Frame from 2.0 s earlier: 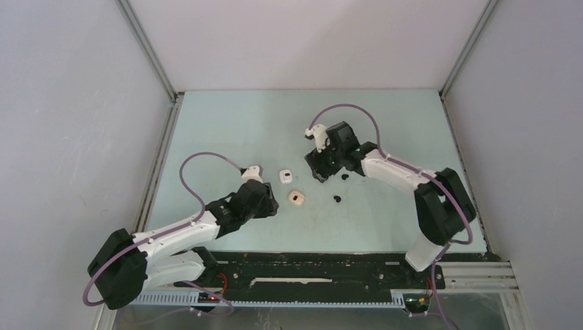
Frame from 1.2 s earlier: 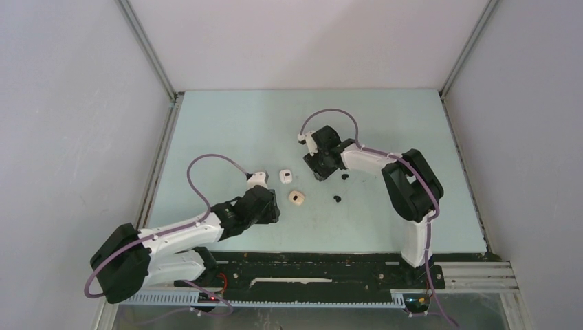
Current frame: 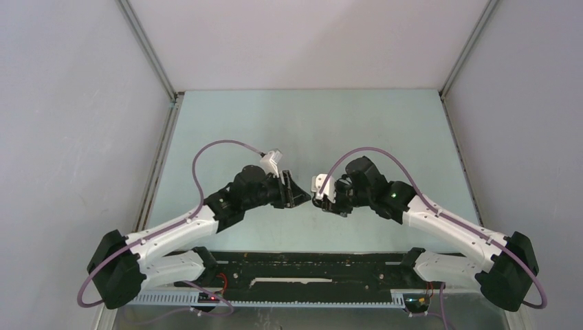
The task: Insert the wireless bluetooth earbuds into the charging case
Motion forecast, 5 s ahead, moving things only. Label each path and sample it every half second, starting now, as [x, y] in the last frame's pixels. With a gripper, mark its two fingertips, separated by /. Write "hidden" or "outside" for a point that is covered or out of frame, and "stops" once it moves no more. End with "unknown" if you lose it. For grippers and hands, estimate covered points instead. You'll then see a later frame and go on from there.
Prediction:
black charging case: [318, 200] [318, 200] [319, 201] [314, 218] [312, 217] [312, 214] [319, 216] [316, 213] [314, 214] [316, 216] [319, 216]
robot's left gripper: [301, 197]/[310, 197] [314, 199]/[320, 198] [319, 200]/[321, 200] [309, 216]/[311, 218] [308, 214]/[309, 218] [307, 212]/[308, 216] [317, 215]/[319, 220] [316, 220]/[318, 230] [312, 216]/[315, 227] [313, 216]/[315, 220] [313, 216]/[315, 220]
robot's right gripper: [323, 209]/[324, 197] [323, 208]/[324, 196] [324, 207]/[325, 195] [333, 202]/[335, 182] [319, 221]/[318, 211] [318, 220]/[318, 216] [330, 221]/[329, 215] [327, 217]/[326, 211] [325, 219]/[324, 213] [326, 221]/[325, 215] [327, 212]/[326, 202]

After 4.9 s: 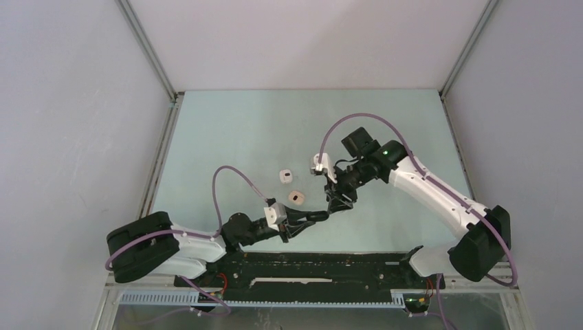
robot's right gripper: [328, 212]/[326, 202] [323, 221]/[320, 207] [319, 218]/[318, 213] [322, 216]/[321, 211] [320, 219]/[319, 214] [320, 221]/[319, 216] [319, 222]/[318, 216] [319, 222]/[318, 216] [321, 217]/[320, 207] [333, 188]/[335, 178] [346, 175]/[350, 170]

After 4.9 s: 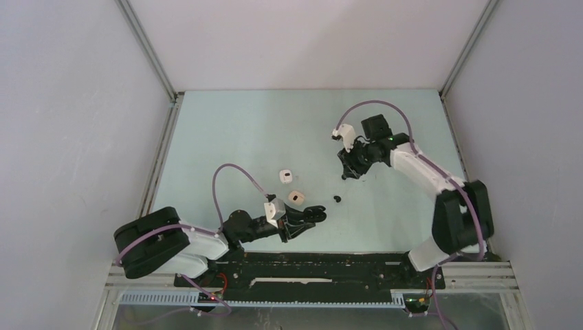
robot's right gripper: [345, 175]/[349, 169] [345, 162]/[348, 158] [345, 173]/[347, 169] [345, 177]/[347, 171] [344, 179]/[346, 174] [347, 179]/[348, 174] [346, 173]/[347, 168] [346, 178]/[347, 173] [346, 179]/[347, 174] [347, 181]/[347, 177] [348, 185]/[348, 185]

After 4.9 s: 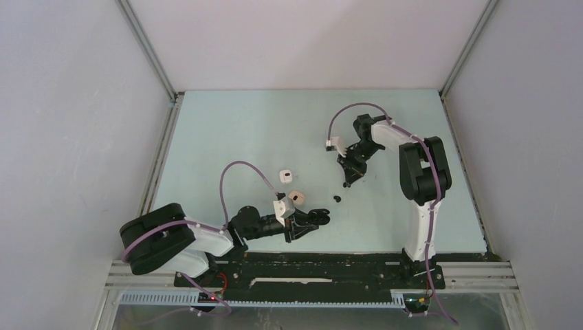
black earbud: [346, 185] [343, 187] [335, 208] hidden hidden hidden hidden hidden hidden hidden hidden
robot's right gripper: [348, 184]/[348, 184] [349, 178]/[349, 178] [338, 212]/[338, 211] [326, 219]/[326, 218] [325, 213]/[324, 213] [324, 213]/[324, 213] [324, 217]/[323, 213] [338, 205]/[337, 197] [343, 187]/[345, 185] [341, 192]/[344, 191] [338, 196]/[341, 194]

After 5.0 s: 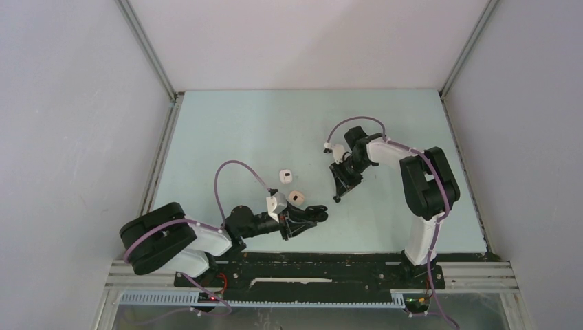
robot's right gripper: [338, 196]/[341, 194] [337, 197]/[338, 196] [341, 186]/[341, 186] [333, 191]/[333, 191] [316, 204]/[316, 204] [309, 205]/[309, 205] [308, 205]/[308, 205] [309, 203]/[309, 203] [308, 207]/[308, 205] [316, 207]/[315, 196] [329, 203]/[331, 177]

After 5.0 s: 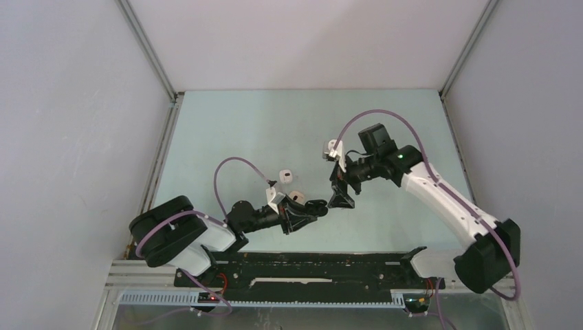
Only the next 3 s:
black charging case: [316, 208] [319, 211] [324, 199] [336, 192] stops
robot's left gripper: [315, 212]/[317, 216] [316, 212]/[318, 216] [323, 201]/[325, 203] [341, 189]/[345, 189] [334, 193]/[341, 192] [296, 183]/[311, 185] [244, 168]/[270, 168]
robot's right gripper: [328, 206]/[329, 181] [326, 229]/[320, 204] [348, 182]/[363, 162] [367, 159]/[391, 144] [367, 159]/[392, 145] [365, 161]/[389, 147] [365, 156]/[390, 147]

